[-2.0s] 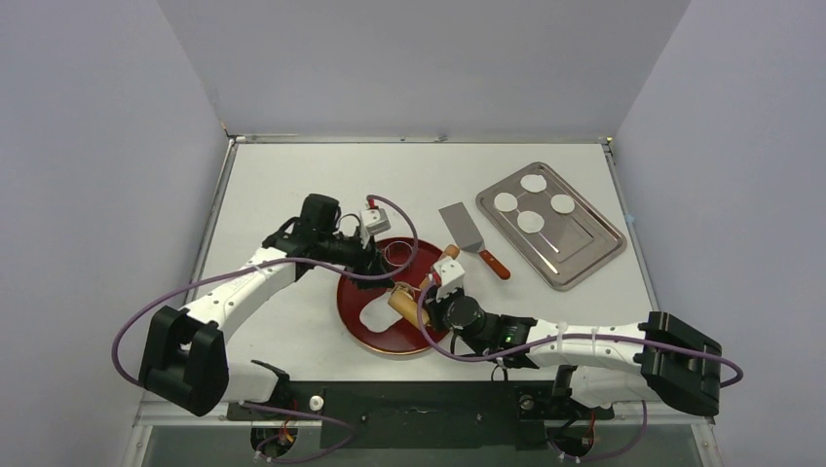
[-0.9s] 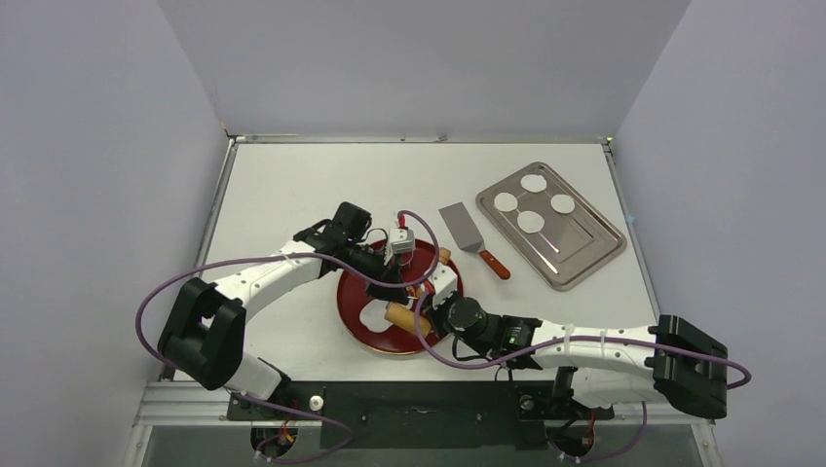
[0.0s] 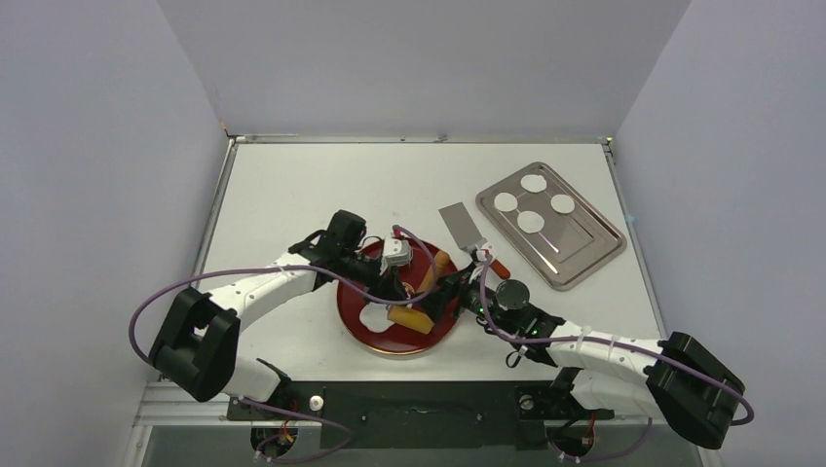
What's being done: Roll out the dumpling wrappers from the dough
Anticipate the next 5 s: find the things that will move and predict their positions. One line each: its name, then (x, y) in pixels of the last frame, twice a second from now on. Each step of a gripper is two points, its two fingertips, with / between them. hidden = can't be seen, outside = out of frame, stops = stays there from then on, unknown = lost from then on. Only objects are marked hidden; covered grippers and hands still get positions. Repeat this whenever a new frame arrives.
wooden dough roller: (418, 301) (422, 307) (422, 305) (422, 306) (427, 302) (425, 291) (391, 283) (389, 284) (383, 286) (388, 287) (396, 290)
left gripper: (404, 301)/(413, 292) (408, 303)/(417, 294) (406, 303)/(415, 294) (404, 303)/(413, 294) (405, 300)/(414, 291) (380, 265)/(388, 256) (340, 274)/(348, 265) stops
right gripper: (421, 298)/(431, 308) (431, 276)/(441, 287) (429, 286)/(439, 296) (429, 290)/(439, 300) (430, 288)/(440, 298) (425, 275)/(435, 284) (389, 264)/(400, 271) (385, 263)/(396, 271) (380, 265)/(392, 273) (384, 266)/(396, 273) (391, 268)/(404, 271)

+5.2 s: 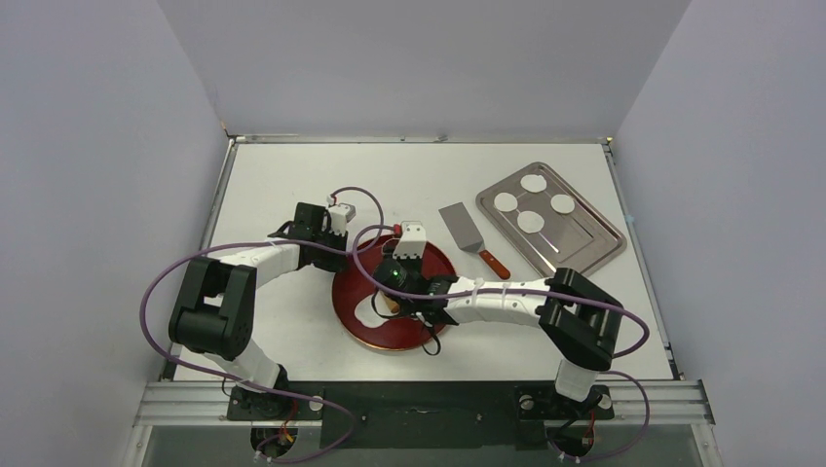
wooden dough roller: (399, 290) (418, 284) (415, 287) (391, 290) (411, 293) (417, 293) (381, 296) (395, 291) (432, 292) (413, 296) (383, 296)
right gripper: (394, 268)/(407, 271) (415, 263)/(427, 267) (410, 264)/(423, 266) (387, 270)/(400, 272) (407, 271)/(420, 274) (415, 273)/(428, 276) (380, 277)/(393, 281) (398, 273)/(411, 280) (431, 272)/(444, 278) (409, 278)/(422, 282) (378, 283)/(391, 287)

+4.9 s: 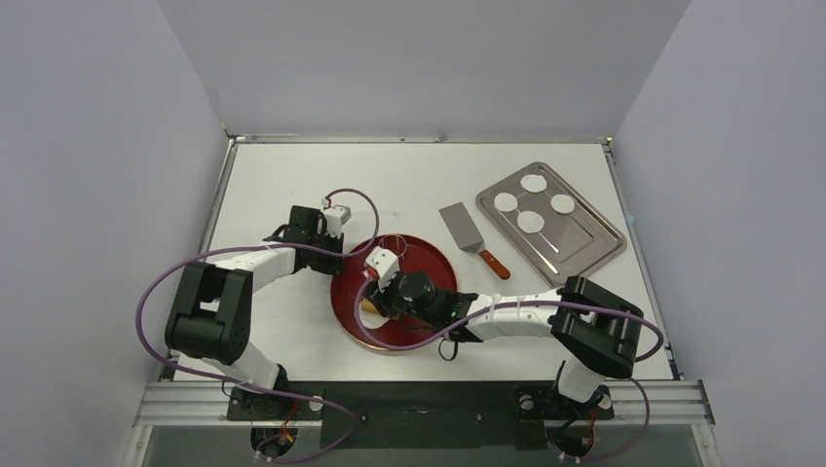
wooden dough roller: (383, 294) (378, 307) (384, 320) (398, 283) (389, 296) (384, 310) (401, 286) (406, 278) (412, 281) (396, 274) (406, 277)
right gripper: (378, 281)/(391, 285) (376, 291)/(388, 297) (376, 302)/(388, 304) (400, 264)/(412, 269) (388, 281)/(400, 286) (384, 293)/(397, 299) (403, 268)/(415, 275) (407, 257)/(419, 265) (410, 259)/(423, 265) (399, 255)/(410, 261) (408, 257)/(420, 264)

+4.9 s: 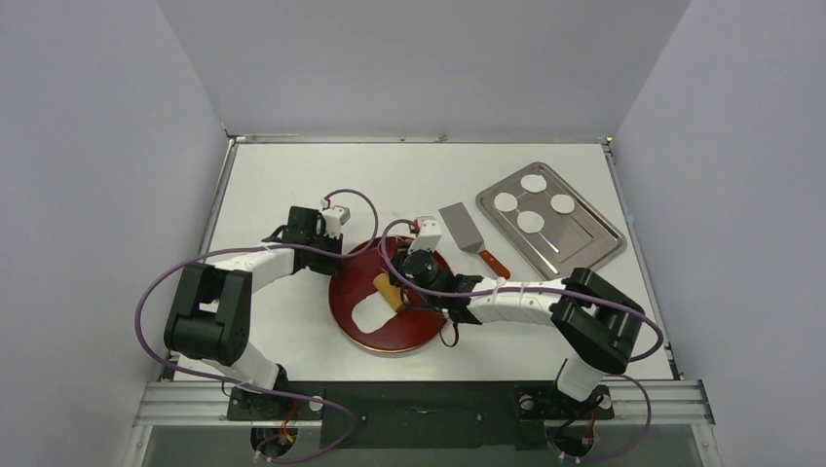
wooden dough roller: (400, 277) (432, 276) (404, 285) (406, 291) (405, 292) (391, 286) (407, 278) (408, 276) (381, 290) (372, 313) (378, 288)
right gripper: (403, 257)/(414, 264) (432, 257)/(445, 262) (403, 265)/(416, 270) (405, 269)/(418, 272) (403, 271)/(416, 273) (389, 268)/(402, 271) (407, 260)/(419, 264) (407, 258)/(419, 263) (377, 273)/(390, 277) (370, 296)/(383, 301) (379, 269)/(391, 275)

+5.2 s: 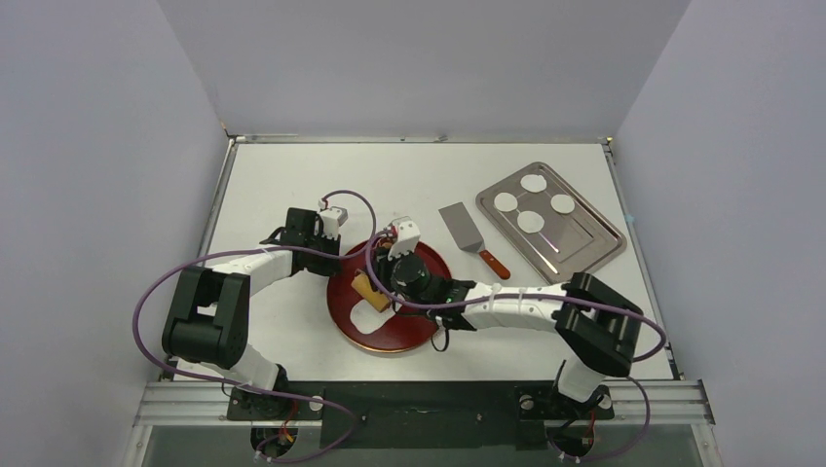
wooden dough roller: (381, 277) (358, 284) (367, 282) (380, 280) (409, 278) (423, 278) (403, 282) (398, 288) (408, 288) (399, 281) (394, 291)
right gripper: (383, 257)/(395, 263) (360, 262)/(372, 270) (369, 259)/(381, 267) (382, 257)/(394, 265) (412, 259)/(424, 267) (426, 260)/(438, 267) (403, 262)/(416, 267) (398, 268)/(410, 273) (408, 268)/(421, 272) (399, 262)/(412, 266) (392, 270)/(405, 273)

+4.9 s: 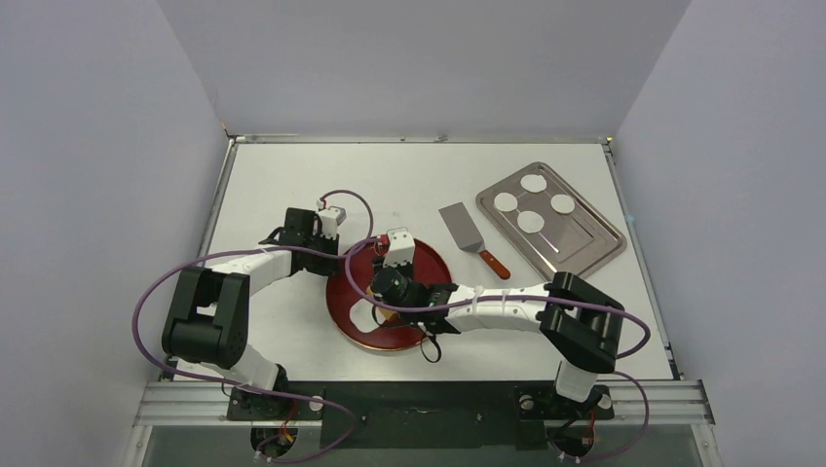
wooden dough roller: (388, 292) (417, 289) (397, 283) (368, 297) (362, 305) (374, 300) (392, 288) (409, 283) (417, 280) (390, 284) (409, 283)
right gripper: (386, 271)/(399, 273) (417, 269)/(430, 272) (394, 264)/(407, 268) (366, 278)/(379, 283) (360, 287)/(373, 292) (375, 278)/(387, 285) (394, 266)/(406, 273) (412, 262)/(424, 270) (417, 261)/(429, 267) (389, 262)/(402, 267) (410, 264)/(423, 270)

